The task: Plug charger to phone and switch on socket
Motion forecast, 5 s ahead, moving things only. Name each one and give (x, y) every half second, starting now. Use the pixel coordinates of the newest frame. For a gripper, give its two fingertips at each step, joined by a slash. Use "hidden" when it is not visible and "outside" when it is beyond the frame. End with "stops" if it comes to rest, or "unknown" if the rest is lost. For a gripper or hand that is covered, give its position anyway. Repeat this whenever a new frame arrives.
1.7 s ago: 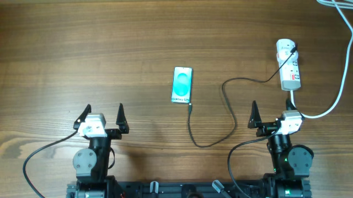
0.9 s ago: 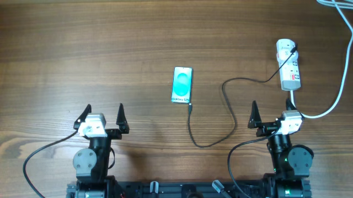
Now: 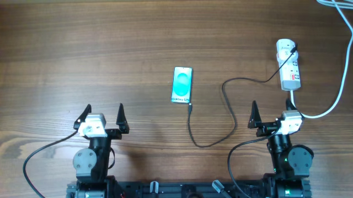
robot's left gripper: (91, 105)/(121, 105) (91, 105)/(121, 105) (95, 105)/(123, 105) (113, 97)/(138, 113) (118, 83)/(140, 81) (133, 95)/(162, 90) (157, 90)/(186, 90) (155, 86)/(185, 86) (161, 79)/(188, 79) (167, 79)/(193, 78) (170, 84)/(194, 84)

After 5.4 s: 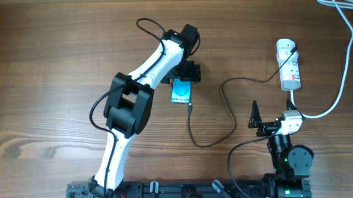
blue-screen smartphone: (182, 85) (182, 85) (182, 85) (182, 85) (182, 85) (182, 87) (191, 79) (184, 56) (177, 50) (172, 48) (172, 48)
robot's left gripper: (171, 83)/(195, 82) (170, 85)/(194, 85) (169, 85)/(193, 85) (171, 85)/(195, 86) (174, 86)/(192, 86) (174, 87)/(191, 87) (179, 84)/(195, 76) (186, 61)/(188, 42) (171, 55)/(172, 35) stops

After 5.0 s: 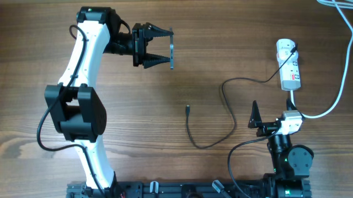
robot's right gripper: (255, 101)/(286, 99) (255, 101)/(286, 99) (250, 102)/(278, 99) (243, 105)/(257, 95) (229, 84)/(237, 80) (157, 75)/(191, 63) (159, 57)/(178, 53) (166, 51)/(178, 49) (168, 52)/(173, 51) (171, 51)/(172, 51) (174, 48)/(175, 49)

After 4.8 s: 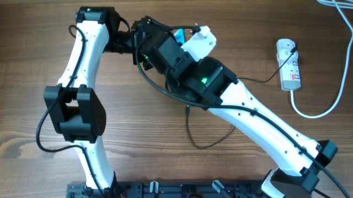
blue-screen smartphone: (175, 47) (176, 48) (176, 48) hidden hidden (175, 48) (167, 55) (150, 68) (140, 77) stops
robot's left gripper: (171, 57)/(171, 29) (171, 50)/(171, 37) (171, 45)/(171, 43) (171, 45)/(171, 44) (172, 52)/(172, 52) (172, 44)/(172, 44) (168, 55)/(168, 55) (150, 67)/(150, 67) (133, 70)/(133, 70) stops
robot's right gripper: (174, 48)/(175, 49) (174, 48)/(174, 49) (172, 46)/(173, 47) (166, 39)/(181, 68) (191, 68)/(226, 71) (194, 117)/(222, 100) (186, 118)/(213, 105) (193, 104)/(220, 100) (185, 108)/(202, 110) (182, 113)/(195, 114) (185, 114)/(191, 114)

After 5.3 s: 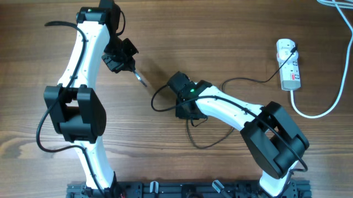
blue-screen smartphone: (139, 77) (139, 77) (139, 77) (160, 54) (176, 45) (182, 50) (185, 54) stops
black charging cable: (229, 108) (229, 108) (229, 108) (228, 108) (227, 105) (226, 103) stops
robot's left gripper: (133, 70)/(133, 70) (133, 70)/(133, 70) (133, 70)/(133, 70) (151, 61)/(151, 61) (189, 48)/(189, 48) (178, 54)/(178, 54) (183, 57)/(183, 57) (182, 54)/(182, 54) stops
robot's right gripper: (186, 114)/(189, 114) (187, 115)/(190, 115) (187, 116)/(190, 116) (187, 117)/(187, 117) (188, 112)/(188, 112) (180, 99)/(180, 99) (179, 97)/(179, 97) (182, 98)/(182, 98) (182, 95)/(182, 95) stops

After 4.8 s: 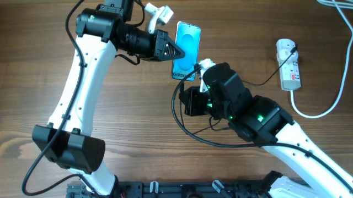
blue-screen smartphone: (186, 51) (185, 51) (184, 51) (183, 50) (183, 54) (175, 58) (180, 64) (181, 68) (184, 72) stops
robot's left gripper: (183, 55)/(183, 55) (182, 55)/(182, 55) (182, 55)/(182, 55) (180, 54)/(180, 54) (180, 58)/(180, 58) (172, 61)/(172, 61) (178, 65)/(178, 65) (180, 71)/(181, 71) (183, 73)/(184, 73) stops
robot's right gripper: (181, 95)/(182, 95) (181, 95)/(181, 94) (181, 94)/(181, 94) (179, 90)/(180, 90) (179, 81)/(197, 80) (187, 96)/(215, 99) (181, 104)/(209, 109) (186, 109)/(214, 112) stops

